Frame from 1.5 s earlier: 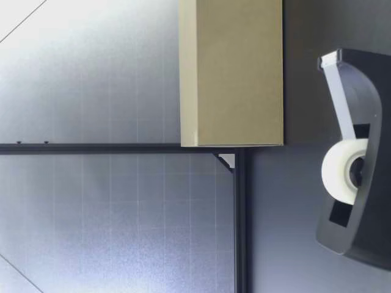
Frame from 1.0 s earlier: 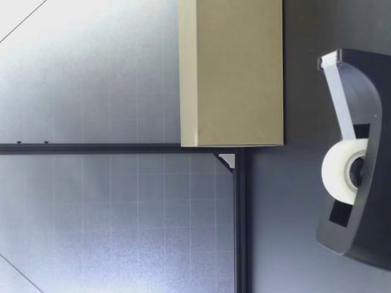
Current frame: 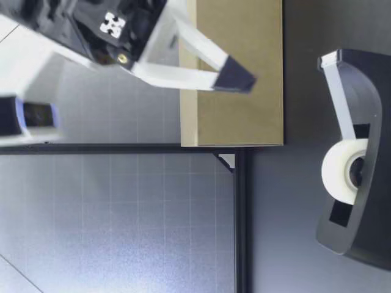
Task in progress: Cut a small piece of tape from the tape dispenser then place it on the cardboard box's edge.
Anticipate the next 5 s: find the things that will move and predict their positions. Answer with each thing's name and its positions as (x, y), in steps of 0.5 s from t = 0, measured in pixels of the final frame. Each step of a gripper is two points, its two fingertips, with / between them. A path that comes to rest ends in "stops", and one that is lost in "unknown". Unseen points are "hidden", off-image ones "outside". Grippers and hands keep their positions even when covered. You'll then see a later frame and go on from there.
piece of translucent tape: (337, 90) (337, 90) (337, 90) (337, 90) (337, 89) (329, 73) (318, 46) (322, 18) (331, 21) (252, 48) (152, 99)
left gripper: (254, 85)/(249, 85) (283, 96)/(274, 95) (313, 108)/(299, 106) (334, 100)/(326, 95) (343, 96)/(340, 95) (334, 81)/(331, 81) (323, 54)/(320, 55) (327, 28)/(325, 30) (336, 35)/(333, 35) (254, 55)/(252, 55) (155, 107)/(153, 106)

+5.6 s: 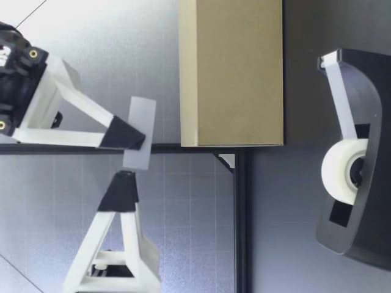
piece of translucent tape: (139, 133) (137, 138) (135, 142) (143, 144) (153, 146) (164, 146) (180, 137) (192, 139) (195, 139) stops
left gripper: (143, 142)/(141, 141) (141, 146)/(139, 144) (139, 149)/(137, 148) (130, 136)/(129, 134) (120, 119)/(121, 116) (116, 106)/(118, 102) (138, 112)/(141, 110) (168, 129)/(170, 127) (188, 137)/(191, 135) (192, 145)/(194, 143) (186, 153)/(188, 151)
right gripper: (124, 172)/(129, 173) (127, 166)/(131, 166) (129, 160)/(132, 160) (138, 158)/(141, 158) (149, 156)/(152, 157) (161, 152)/(164, 154) (177, 142)/(180, 144) (189, 146)/(192, 147) (194, 147)/(197, 148) (194, 148)/(198, 149) (193, 151)/(205, 156)

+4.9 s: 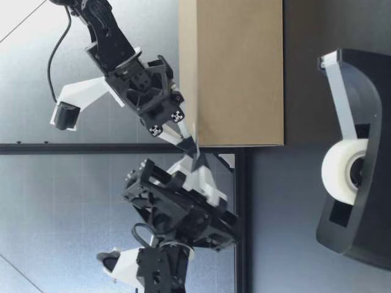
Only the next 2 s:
left gripper: (194, 154)/(195, 152) (156, 148)/(158, 146) (71, 115)/(75, 114) (68, 97)/(72, 96) (66, 87)/(70, 85)
right gripper: (192, 150)/(202, 152) (196, 157)/(214, 172) (122, 174)/(131, 183) (89, 178)/(99, 182) (70, 181)/(79, 182)

